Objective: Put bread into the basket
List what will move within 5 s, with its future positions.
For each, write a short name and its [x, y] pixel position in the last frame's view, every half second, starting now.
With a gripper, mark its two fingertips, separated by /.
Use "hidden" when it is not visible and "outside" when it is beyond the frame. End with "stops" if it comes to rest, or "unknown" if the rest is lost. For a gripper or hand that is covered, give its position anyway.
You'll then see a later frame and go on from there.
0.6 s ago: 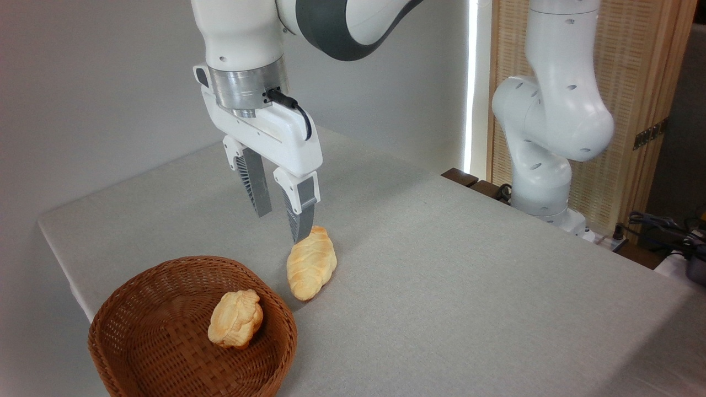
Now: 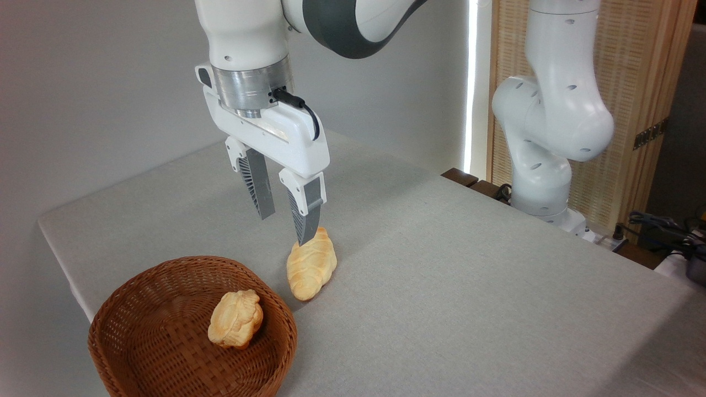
robot gripper with gray fingers: [267, 216]/[307, 243] [267, 216]/[307, 243] [267, 216]/[306, 242] [269, 215]/[307, 241] [282, 225]/[321, 247] [272, 245]/[320, 257] [281, 250]/[325, 262] [292, 256]/[332, 266] [303, 260]/[339, 269] [304, 257]/[334, 266] [304, 250]/[322, 257]

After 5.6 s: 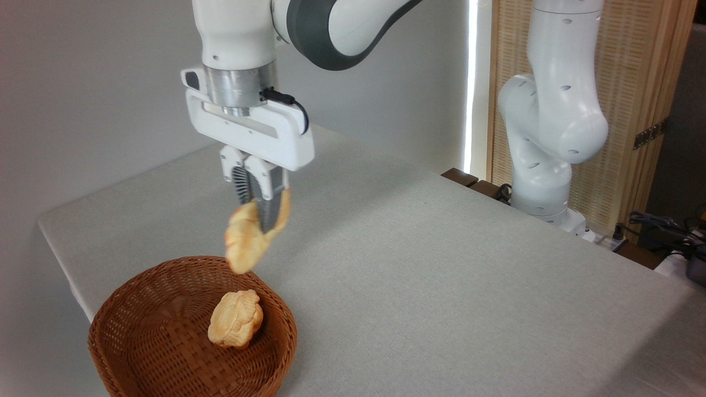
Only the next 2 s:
long braided bread roll: [255, 230] [193, 248] [193, 300] [186, 301] [186, 301]
robot gripper with gray fingers: [252, 224]/[268, 232] [191, 244]/[206, 254] [174, 239]/[212, 265] [203, 237]/[244, 266] [257, 223]/[290, 251]

